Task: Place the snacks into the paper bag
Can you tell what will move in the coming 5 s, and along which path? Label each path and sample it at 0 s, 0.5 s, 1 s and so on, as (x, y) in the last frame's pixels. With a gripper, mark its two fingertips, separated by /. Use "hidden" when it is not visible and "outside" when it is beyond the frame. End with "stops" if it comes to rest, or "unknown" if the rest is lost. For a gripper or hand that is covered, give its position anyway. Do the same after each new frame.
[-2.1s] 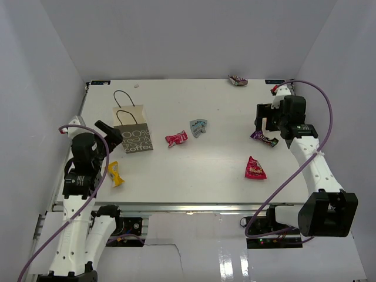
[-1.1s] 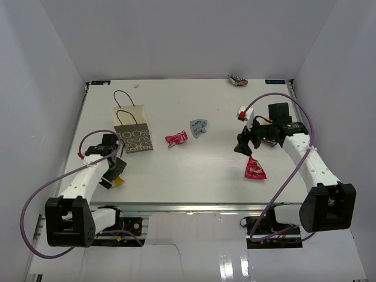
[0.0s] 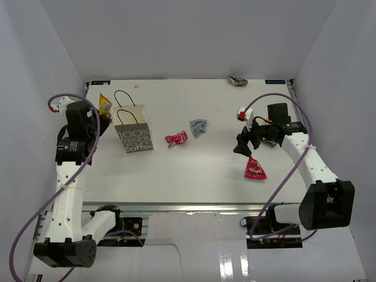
yellow snack bar: (106, 107) (116, 91) (124, 99) (130, 102) hidden hidden hidden hidden hidden hidden hidden
light blue snack packet: (199, 127) (199, 127) (199, 127) (199, 127) (199, 127) (199, 127) (199, 126) (190, 117) (161, 98) (133, 99) (128, 107)
robot's left gripper: (105, 118)/(105, 118) (121, 93)/(121, 93) (124, 105)/(124, 105) (119, 114)/(131, 106) (108, 101)/(126, 94) (104, 121)/(122, 116) (107, 125)/(124, 120) (109, 128)/(126, 123) (111, 126)/(128, 122) (113, 129)/(130, 127) (125, 127)/(140, 127)
robot's right gripper: (233, 150)/(240, 136) (233, 152)/(240, 138) (234, 152)/(241, 137) (233, 152)/(240, 138) (204, 140)/(217, 133) (196, 125)/(211, 124) (198, 127)/(205, 127) (202, 124)/(204, 123) (154, 97)/(155, 93) (138, 104)/(138, 99) (137, 118)/(139, 106)

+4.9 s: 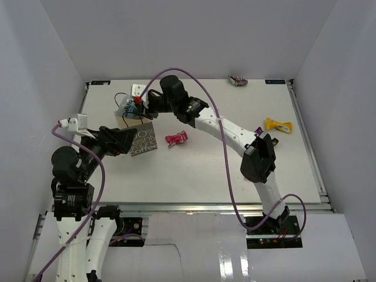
crumpled red snack packet: (176, 139) (176, 139) (176, 139) (176, 139) (176, 138) (171, 136) (175, 132) (164, 94) (140, 96) (138, 104) hidden
robot's left gripper: (119, 128)/(135, 128) (136, 124)/(148, 123) (189, 122)/(204, 128) (179, 135)/(190, 146) (174, 132)/(183, 143) (171, 130)/(180, 139) (177, 131)/(179, 133) (165, 91)/(169, 92) (139, 93)/(142, 93) (135, 101)/(143, 102) (134, 94)/(149, 96)
robot's right gripper: (134, 113)/(135, 105) (157, 107)/(162, 91) (220, 147)/(222, 131) (233, 161)/(237, 146) (234, 161)/(238, 146) (234, 161)/(237, 146) (234, 160)/(238, 146) (234, 160)/(237, 146) (234, 159)/(237, 146) (234, 159)/(237, 146) (235, 156)/(241, 143)

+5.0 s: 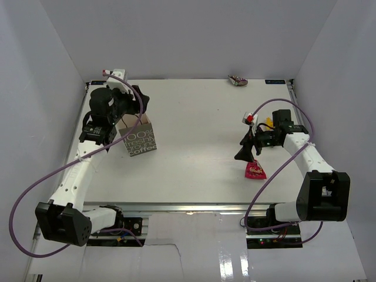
triangular red snack packet: (255, 169) (255, 169) (254, 170) (234, 148) (167, 107) (132, 99) hidden hidden hidden hidden hidden
purple candy packet: (264, 138) (264, 138) (264, 138) (264, 138) (264, 138) (264, 138) (264, 138) (264, 138) (264, 138) (263, 138) (256, 139)
robot's left gripper: (134, 95)/(149, 97) (136, 93)/(153, 98) (134, 105)/(150, 110) (128, 105)/(145, 110) (122, 102)/(138, 109) (117, 109)/(133, 116) (119, 108)/(135, 115) (131, 113)/(145, 119) (153, 112)/(162, 114) (152, 117)/(160, 121) (151, 117)/(160, 121)
robot's right gripper: (234, 157)/(240, 144) (250, 170)/(262, 159) (249, 171)/(259, 167) (239, 156)/(240, 155) (158, 96)/(159, 94) (129, 96)/(130, 95) (127, 107)/(134, 97) (187, 112)/(195, 95) (264, 143)/(273, 129) (260, 145)/(268, 136) (260, 144)/(263, 141)

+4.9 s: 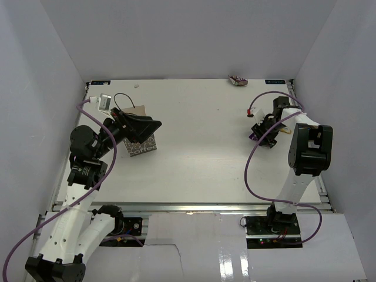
purple candy packet: (262, 139) (242, 139) (171, 110) (126, 99) hidden hidden hidden hidden hidden hidden hidden
robot's left gripper: (152, 118)/(160, 121) (148, 115)/(157, 120) (140, 109)/(150, 116) (132, 113)/(143, 122) (133, 113)/(145, 121) (141, 113)/(151, 118) (162, 114)/(171, 114) (163, 112)/(172, 113) (166, 110)/(176, 110) (171, 111)/(182, 111) (173, 111)/(183, 112)
robot's right gripper: (260, 145)/(264, 139) (248, 144)/(249, 143) (161, 112)/(161, 110) (129, 101)/(129, 99) (119, 107)/(123, 96) (172, 95)/(182, 78) (236, 92)/(248, 81) (235, 93)/(243, 78) (249, 89)/(252, 85) (245, 95)/(246, 94) (234, 92)/(247, 91)

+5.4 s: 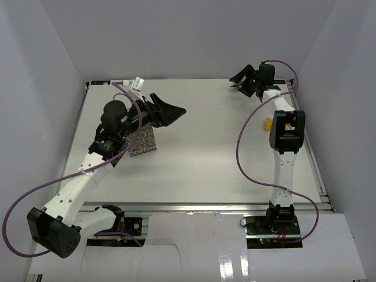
brown and purple candy packet: (239, 82) (239, 82) (239, 81) (240, 85) (236, 99) (227, 115) (219, 119) (215, 120) (202, 113) (168, 108) (138, 108)
robot's left gripper: (175, 110)/(185, 110) (178, 110)/(189, 109) (178, 107)/(190, 106) (180, 109)/(191, 107) (202, 119)/(214, 115) (214, 125)/(224, 113) (211, 124)/(220, 110) (212, 118)/(215, 113) (203, 112)/(206, 109) (150, 92)/(154, 90) (124, 97)/(129, 95)
robot's right gripper: (231, 80)/(239, 89) (232, 82)/(238, 91) (238, 86)/(239, 88) (242, 94)/(242, 94) (240, 108)/(240, 108) (232, 120)/(233, 120) (226, 122)/(226, 122) (220, 125)/(221, 123) (219, 140)/(225, 122) (239, 135)/(250, 121) (239, 136)/(250, 122)

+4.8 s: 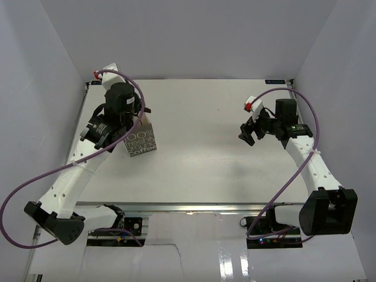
brown and purple candy packet: (141, 107) (136, 110) (137, 119) (137, 122) (137, 122) (137, 122) (137, 122) (137, 122) hidden hidden hidden
yellow snack bar: hidden hidden (278, 126) (278, 126) (277, 124) (245, 120) (163, 104) (130, 98) (133, 116) hidden hidden
robot's left gripper: (131, 97)/(136, 94) (124, 99)/(129, 98) (118, 97)/(140, 91) (122, 103)/(142, 101) (121, 114)/(140, 112) (119, 109)/(138, 107) (113, 111)/(130, 109) (110, 116)/(126, 115) (109, 117)/(125, 115) (121, 118)/(137, 117) (147, 124)/(162, 122)
robot's right gripper: (239, 136)/(250, 122) (240, 136)/(251, 122) (256, 128)/(268, 116) (275, 137)/(280, 124) (277, 129)/(279, 120) (247, 123)/(247, 120) (156, 99)/(157, 96) (122, 99)/(123, 95) (124, 108)/(131, 98) (165, 94)/(174, 81) (240, 133)/(257, 124)

